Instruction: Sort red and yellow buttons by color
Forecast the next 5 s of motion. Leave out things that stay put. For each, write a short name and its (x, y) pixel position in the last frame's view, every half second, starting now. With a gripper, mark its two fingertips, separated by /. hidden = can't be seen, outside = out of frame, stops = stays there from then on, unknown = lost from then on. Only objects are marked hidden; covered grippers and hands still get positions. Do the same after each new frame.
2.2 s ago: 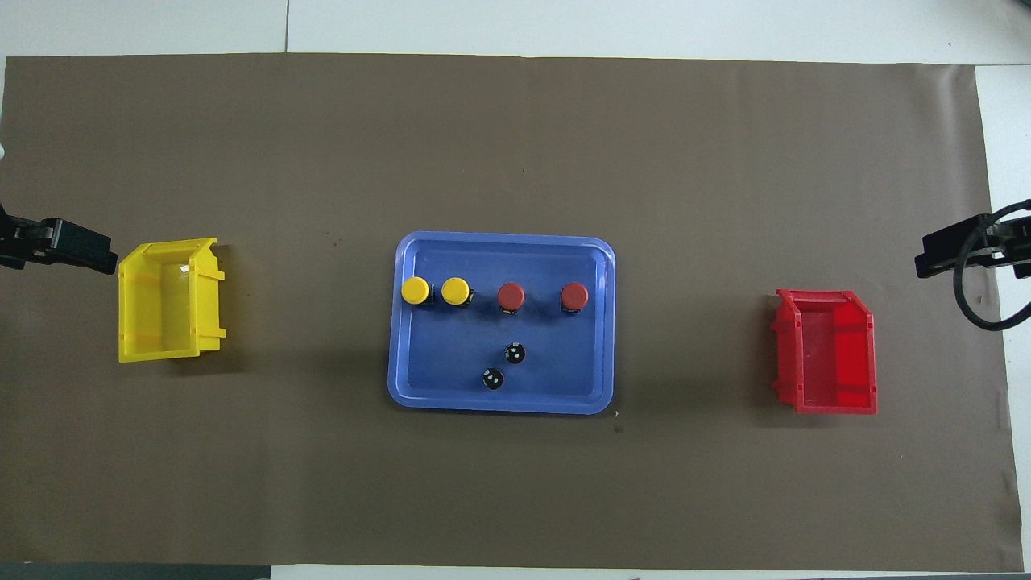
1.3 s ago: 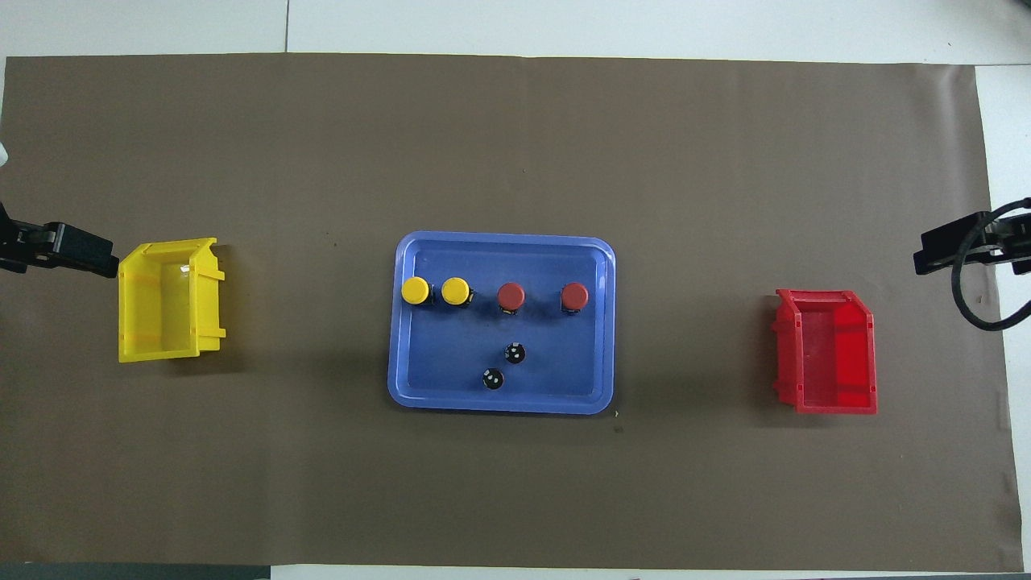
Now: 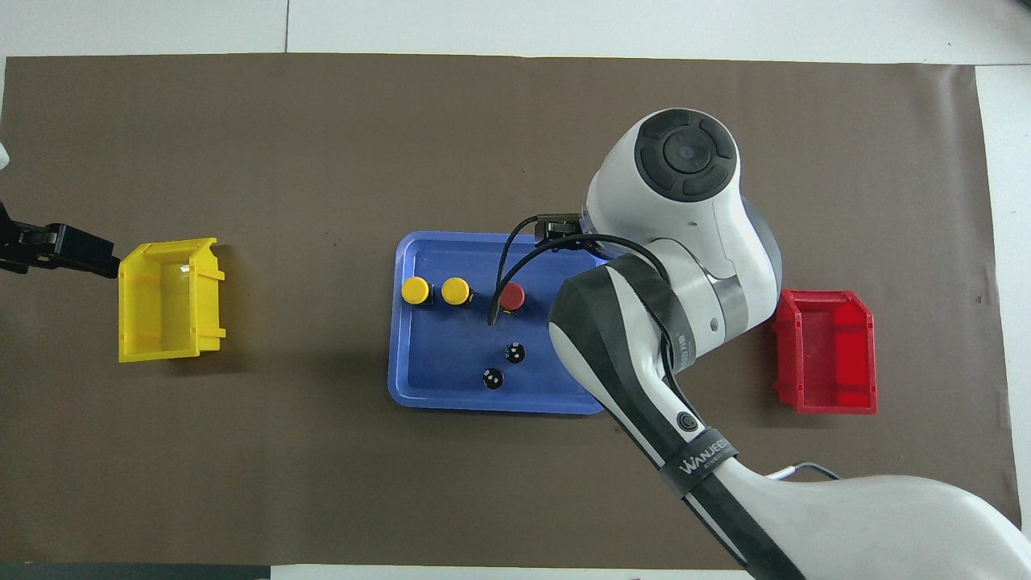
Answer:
red button: hidden hidden (574, 298) hidden hidden hidden hidden (853, 358) (844, 371) (834, 379) (830, 382)
robot's left gripper: (109, 266)/(24, 263) (103, 270)/(19, 268) (100, 273)/(16, 271) (107, 270)/(23, 268) (118, 266)/(35, 265) (307, 256)/(235, 262) (418, 272)/(358, 279) (421, 276)/(366, 282) (434, 287)/(382, 292) (427, 290)/(390, 295) (426, 292)/(394, 296)
robot's right gripper: (624, 244)/(558, 242) (603, 284)/(546, 283) (601, 290)/(553, 291) (596, 290)/(555, 291) (587, 293)/(561, 294) (624, 265)/(597, 267) (811, 294)/(781, 300) (892, 351)/(863, 357) (869, 359)/(842, 364) (851, 373)/(826, 378) (844, 375)/(819, 379)

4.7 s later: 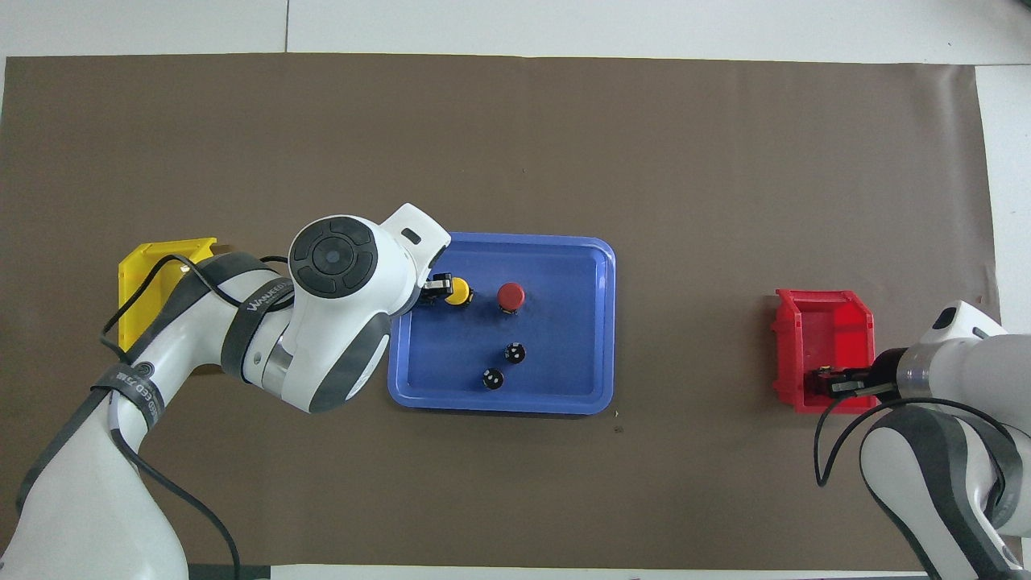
yellow button: hidden hidden hidden (206, 274) (117, 291) (156, 315) (161, 322) stops
robot's left gripper: (427, 291)/(392, 295) (425, 293)/(399, 296) (402, 294)/(373, 298) (201, 270)/(168, 272) (111, 287)/(80, 289) (154, 316)/(125, 317) (169, 322)/(139, 323) (168, 316)/(117, 318) (113, 300)/(32, 301) (91, 263)/(0, 260) (99, 252)/(10, 249)
robot's right gripper: (848, 375)/(823, 379) (843, 374)/(818, 379) (851, 367)/(817, 373) (874, 330)/(834, 340) (694, 253)/(637, 259) (547, 249)/(497, 250) (541, 266)/(494, 267) (539, 280)/(496, 281) (537, 289)/(497, 291) (532, 293)/(492, 295) (523, 296)/(498, 297)

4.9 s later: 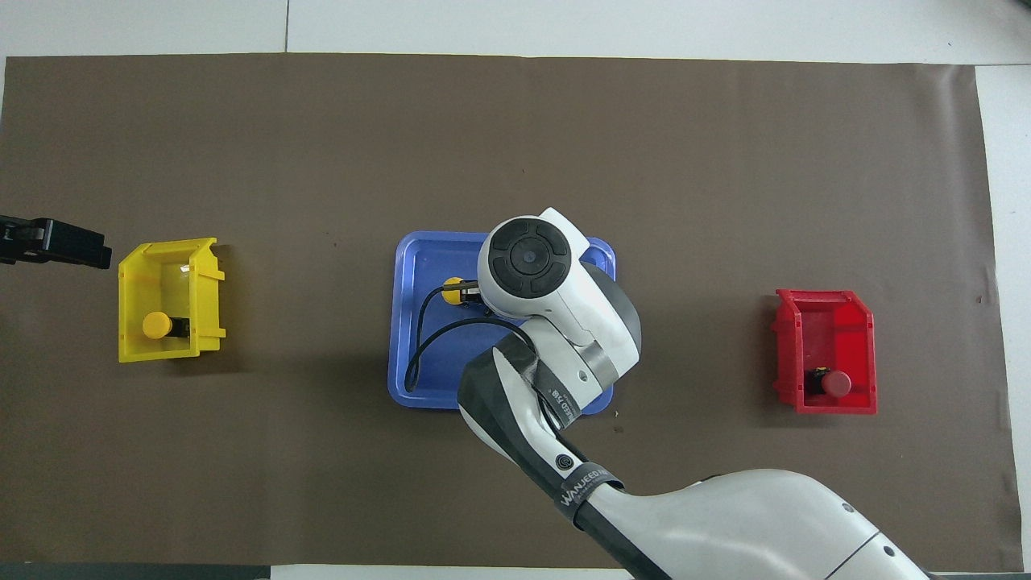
red button: hidden hidden (698, 253) (836, 294) (839, 316) (835, 322) (830, 328) stops
yellow button: (456, 292) (456, 292) (456, 292) (456, 292) (456, 292) hidden hidden hidden (234, 235) (164, 242) (142, 249)
robot's left gripper: (100, 256)/(11, 253) (110, 244)/(24, 241) (129, 239)/(45, 237) (401, 254)/(333, 261) (467, 273)/(405, 280) (479, 285)/(425, 292) (469, 290)/(444, 294) (436, 269)/(408, 274) (240, 226)/(208, 228) (156, 235)/(125, 238) (146, 241)/(116, 244)
robot's right gripper: (524, 296)/(498, 296) (540, 278)/(513, 277) (724, 244)/(693, 245) (859, 287)/(829, 290) (858, 313)/(830, 314) (854, 320)/(827, 322) (843, 326)/(817, 328) (839, 327)/(813, 329) (845, 326)/(810, 330) (871, 312)/(828, 318) (950, 278)/(875, 288)

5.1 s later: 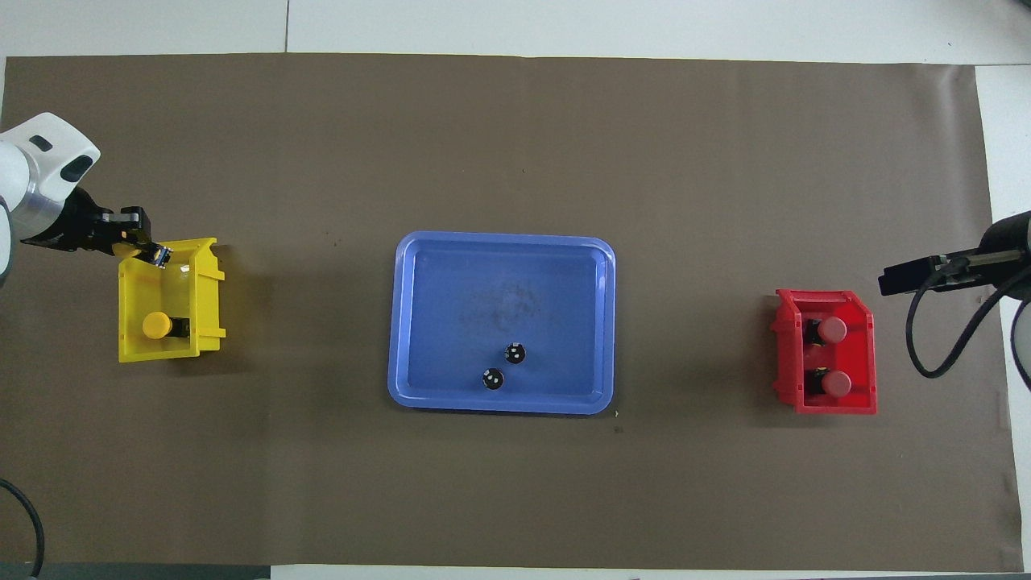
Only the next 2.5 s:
yellow button: (140, 250) (155, 267) (163, 277) stops
robot's left gripper: (143, 243)/(114, 246) (167, 266)/(139, 270) (172, 270)/(144, 273) (168, 262)/(115, 269) (132, 247)/(58, 256) (116, 242)/(32, 247)
robot's right gripper: (969, 275)/(891, 284) outside/(952, 269) outside/(977, 260) stops

